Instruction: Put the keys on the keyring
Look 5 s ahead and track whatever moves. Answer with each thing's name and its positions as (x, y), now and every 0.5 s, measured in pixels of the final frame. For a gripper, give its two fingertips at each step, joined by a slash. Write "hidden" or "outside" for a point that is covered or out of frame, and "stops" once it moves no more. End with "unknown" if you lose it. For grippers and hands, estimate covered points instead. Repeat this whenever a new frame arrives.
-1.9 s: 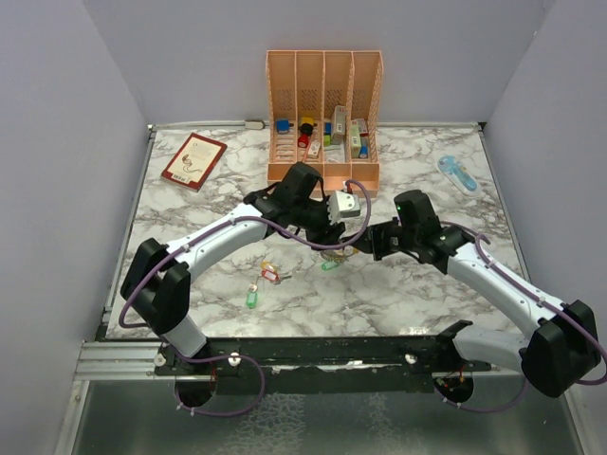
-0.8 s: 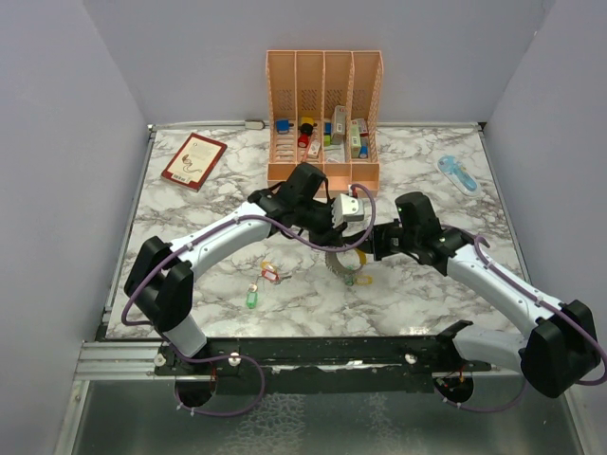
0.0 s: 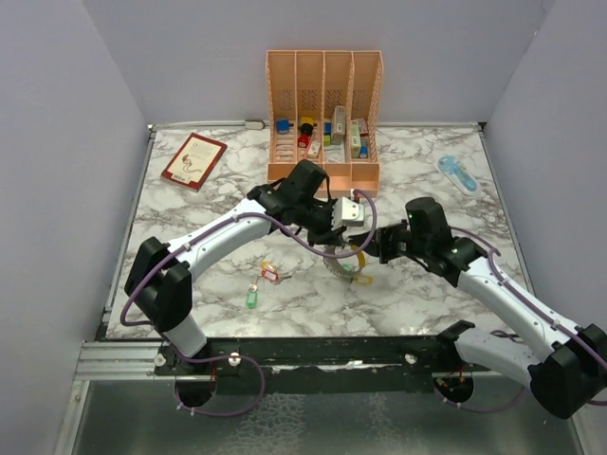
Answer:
large keyring with yellow sleeve: (345, 258) (338, 249) (333, 251) (334, 251) (341, 249) (347, 251) (347, 257) (347, 260) (348, 258) stops
robot's left gripper: (342, 242)/(342, 244) (337, 236)/(337, 238) (331, 231)/(330, 233) (327, 239)/(325, 240) (336, 241)/(334, 243) stops
robot's right gripper: (351, 237)/(351, 240) (361, 222)/(363, 241) (364, 187)/(377, 195) (366, 225)/(376, 213) (356, 239)/(364, 226) (346, 246)/(352, 230) (340, 250)/(343, 233) (337, 256)/(338, 242) (337, 249)/(337, 245) (341, 249)/(341, 247) (347, 247)/(348, 246)

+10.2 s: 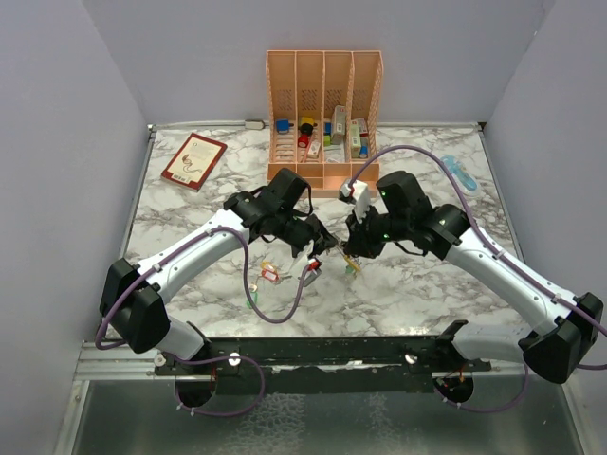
large keyring with yellow sleeve: (346, 254) (348, 253) (348, 252) (345, 247) (347, 229) (342, 216) (342, 209) (348, 219) (347, 226) (343, 223) (354, 210)
key with red tag: hidden hidden hidden hidden hidden hidden hidden hidden hidden (334, 226) (346, 204)
robot's left gripper: (337, 245)/(336, 246) (338, 245)/(336, 246) (337, 245)/(336, 246) (335, 239)/(334, 240) (340, 222)/(339, 223) (334, 209)/(333, 210) (335, 207)/(335, 209) (342, 214)/(342, 216) (342, 215)/(342, 216) (342, 208)/(342, 209) (331, 173)/(334, 198)
robot's right gripper: (344, 250)/(345, 249) (344, 248)/(345, 247) (344, 248)/(345, 246) (341, 245)/(342, 244) (343, 237)/(344, 236) (339, 222)/(363, 214) (357, 219)/(380, 210) (358, 225)/(378, 209) (353, 221)/(364, 210) (352, 226)/(353, 224) (364, 213)/(366, 212)

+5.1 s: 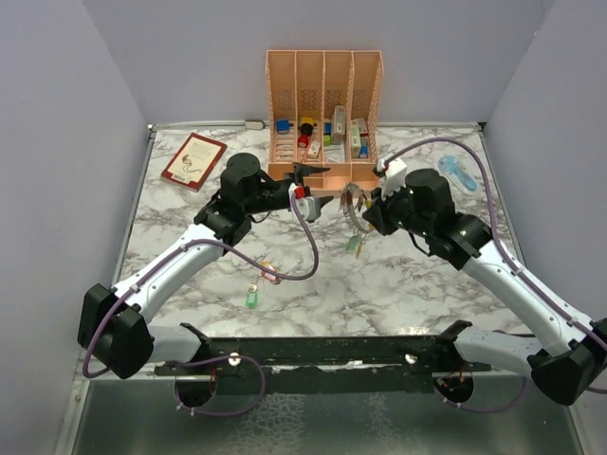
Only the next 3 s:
large keyring with yellow sleeve: (356, 209) (353, 244) (328, 241) (358, 245) (362, 245) stops
key with red tag: (348, 201) (341, 230) (310, 228) (348, 224) (345, 222) stops
robot's left gripper: (330, 170)/(333, 196) (297, 144)/(306, 168) (279, 145)/(294, 175) (280, 146)/(295, 178) (280, 153)/(295, 185) (276, 183)/(287, 215) (269, 176)/(284, 207)
robot's right gripper: (364, 214)/(366, 213) (358, 244)/(359, 243) (338, 245)/(339, 245) (366, 238)/(371, 239) (384, 217)/(402, 219) (383, 222)/(402, 224) (388, 204)/(418, 209)

